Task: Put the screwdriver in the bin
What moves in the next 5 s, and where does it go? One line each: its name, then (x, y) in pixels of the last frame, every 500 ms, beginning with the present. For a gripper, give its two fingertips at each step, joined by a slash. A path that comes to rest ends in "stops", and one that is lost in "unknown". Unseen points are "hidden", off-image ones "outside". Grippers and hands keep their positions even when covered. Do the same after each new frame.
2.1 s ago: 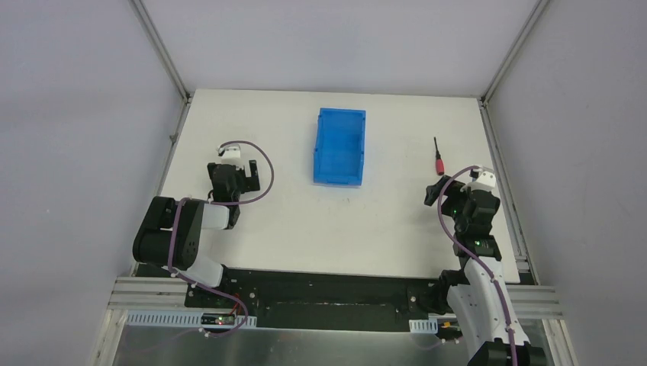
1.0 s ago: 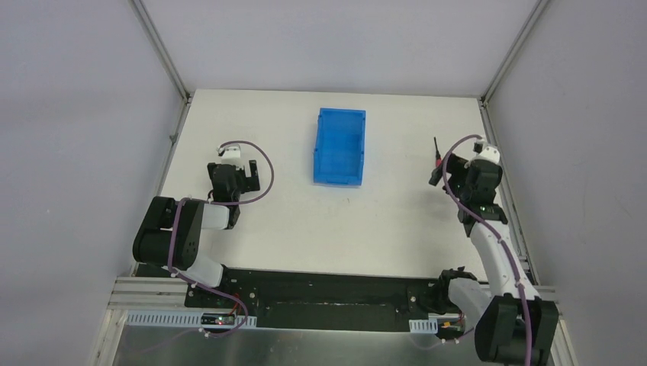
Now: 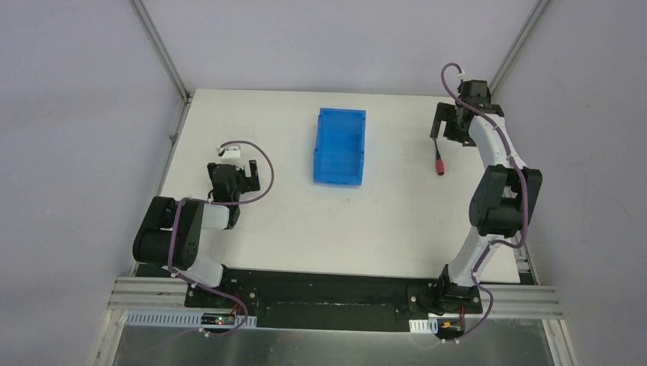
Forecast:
red-handled screwdriver: (438, 157) (438, 157) (438, 157) (438, 157) (439, 157) (444, 149) (445, 139) (431, 124) (394, 117) (362, 125) (342, 133)
right gripper: (433, 138)/(469, 146) (430, 150)/(462, 157) (428, 158)/(456, 162) (431, 162)/(451, 165) (436, 161)/(445, 162) (441, 155)/(448, 156) (441, 146)/(449, 147) (426, 131)/(434, 134) (389, 125)/(397, 128) (359, 132)/(366, 135) (339, 140)/(346, 142)

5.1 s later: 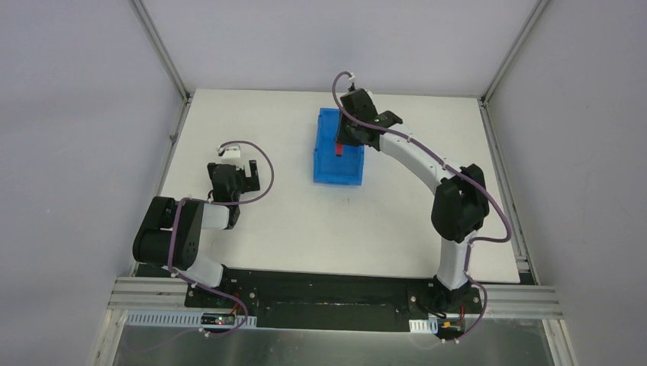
red-handled screwdriver: (340, 133) (341, 142) (341, 149) (341, 152) stops
right gripper: (337, 141)/(344, 143) (337, 149)/(345, 151) (337, 155)/(345, 156) (336, 158)/(346, 159) (333, 158)/(350, 161) (330, 153)/(354, 156) (334, 142)/(364, 147) (345, 131)/(379, 139) (381, 127)/(416, 139) (415, 133)/(448, 145) (431, 140)/(465, 150)

